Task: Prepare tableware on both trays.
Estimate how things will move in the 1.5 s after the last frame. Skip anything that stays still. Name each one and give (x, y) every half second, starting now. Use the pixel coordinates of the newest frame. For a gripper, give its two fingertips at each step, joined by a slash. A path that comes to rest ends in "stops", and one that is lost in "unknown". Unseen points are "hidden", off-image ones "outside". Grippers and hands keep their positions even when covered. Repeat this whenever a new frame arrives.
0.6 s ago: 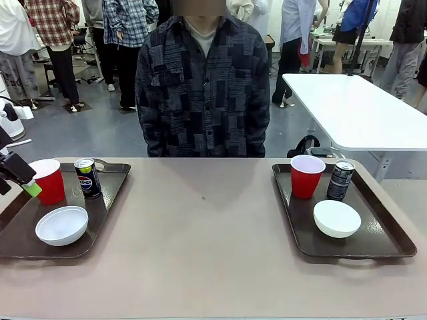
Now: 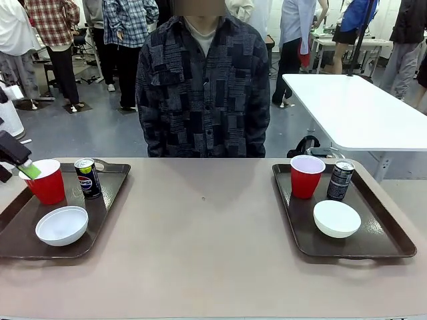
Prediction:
robot's left gripper: (37, 179)/(11, 181) (14, 150)/(2, 169) outside outside

